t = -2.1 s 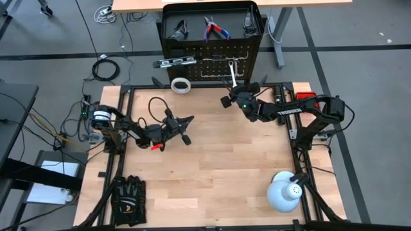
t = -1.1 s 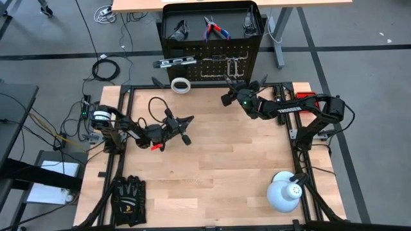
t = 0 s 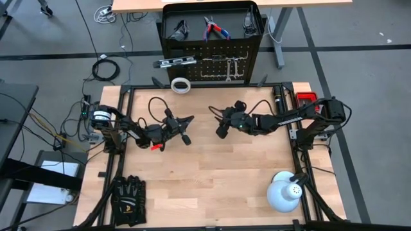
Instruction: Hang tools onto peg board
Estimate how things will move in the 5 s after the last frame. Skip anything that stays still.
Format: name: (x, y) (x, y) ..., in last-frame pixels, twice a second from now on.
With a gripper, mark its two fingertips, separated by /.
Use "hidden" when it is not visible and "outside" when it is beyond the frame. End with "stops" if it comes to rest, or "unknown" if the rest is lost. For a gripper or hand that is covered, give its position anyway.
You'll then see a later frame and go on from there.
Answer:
robot's left gripper: (193, 116)/(193, 116) (193, 116)/(193, 116) (193, 115)/(193, 115) (193, 115)/(193, 115) (193, 116)/(193, 116) (188, 116)/(188, 116) (190, 120)/(190, 120) (191, 115)/(191, 115) (185, 111)/(185, 111) (188, 112)/(188, 112) (185, 108)/(185, 108)
robot's right gripper: (215, 117)/(220, 110) (216, 119)/(220, 112) (212, 118)/(216, 111) (212, 120)/(215, 113) (212, 118)/(215, 111) (214, 118)/(217, 110) (214, 121)/(217, 114) (216, 122)/(219, 115) (217, 123)/(219, 116) (213, 129)/(215, 122) (206, 125)/(208, 119)

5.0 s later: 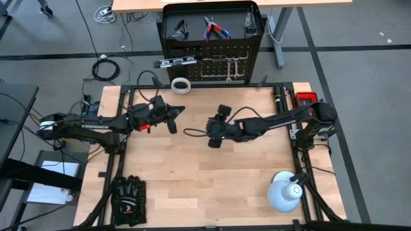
black-framed safety glasses: (250, 24) (250, 24) (250, 24) (250, 24) (250, 24) (250, 24) (250, 24) (250, 24) (250, 24) (249, 29) (247, 42)
robot's right gripper: (207, 125)/(209, 118) (197, 126)/(199, 119) (203, 123)/(205, 116) (215, 99)/(220, 93) (245, 74)/(252, 69) (251, 50)/(262, 41) (252, 40)/(264, 32) (245, 28)/(258, 22) (245, 27)/(256, 22) (249, 25)/(252, 24) (249, 25)/(251, 24)

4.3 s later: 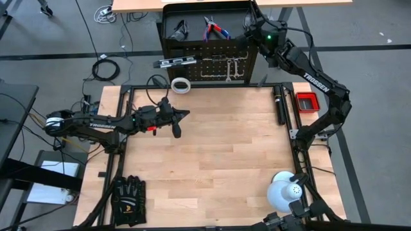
black-framed safety glasses: (250, 24) (248, 38) (246, 51) (243, 65) (232, 117) (235, 136) (252, 144) stops
robot's right gripper: (247, 26)/(254, 23) (250, 26)/(251, 25) (254, 22)/(255, 21) (246, 65)/(247, 64) (234, 115)/(235, 114) (235, 133)/(236, 131) (233, 133)/(234, 130) (226, 117)/(228, 113) (217, 87)/(221, 82) (222, 39)/(227, 35) (221, 35)/(231, 28)

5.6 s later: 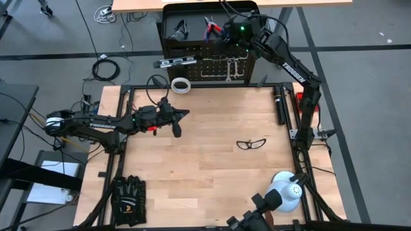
red and blue pliers: (215, 29) (213, 29) (210, 31) (213, 31) (219, 33) (220, 40) (219, 44) (219, 44) (219, 44) (219, 44) (220, 48)
robot's left gripper: (189, 111)/(189, 111) (189, 114)/(189, 114) (189, 113)/(189, 113) (189, 113)/(189, 113) (189, 113)/(189, 113) (189, 112)/(189, 112) (192, 108)/(192, 108) (200, 86)/(202, 88) (204, 59)/(211, 64) (208, 55)/(213, 59) (214, 55)/(215, 57)
robot's right gripper: (219, 34)/(228, 28) (219, 35)/(227, 29) (221, 35)/(223, 33) (225, 27)/(227, 25) (231, 26)/(234, 23) (232, 33)/(234, 30) (230, 41)/(233, 38) stops

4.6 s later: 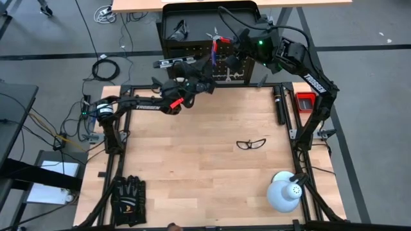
red and blue pliers: (219, 44) (220, 48) (222, 53) (222, 90) (213, 124) (209, 141) (209, 148) stops
robot's left gripper: (209, 55)/(214, 58) (214, 54)/(215, 55) (218, 62)/(219, 63) (222, 97)/(223, 98) (212, 126)/(213, 128) (209, 149)/(208, 151) (210, 146)/(211, 156) (202, 129)/(205, 138) (179, 97)/(184, 104) (165, 81)/(168, 86) (164, 69)/(168, 76)
robot's right gripper: (231, 43)/(234, 40) (230, 43)/(233, 40) (233, 54)/(235, 51) (230, 92)/(231, 90) (230, 110)/(231, 108) (231, 110)/(232, 108) (234, 108)/(235, 106) (237, 110)/(238, 108) (232, 113)/(233, 111) (224, 103)/(225, 98) (224, 108)/(226, 102)

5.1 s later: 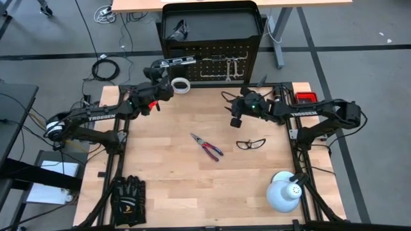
silver spirit level: (178, 62) (178, 62) (178, 62) (178, 62) (177, 61) (178, 59) (183, 69) (190, 92) (191, 121) (189, 153) (196, 150)
robot's left gripper: (165, 68)/(168, 75) (162, 63)/(165, 72) (162, 59)/(165, 67) (161, 58)/(164, 66) (162, 61)/(163, 63) (159, 56)/(160, 57) (164, 64)/(165, 65) (170, 91)/(171, 92) (181, 130)/(182, 131) (175, 160)/(176, 161) (183, 157)/(184, 159)

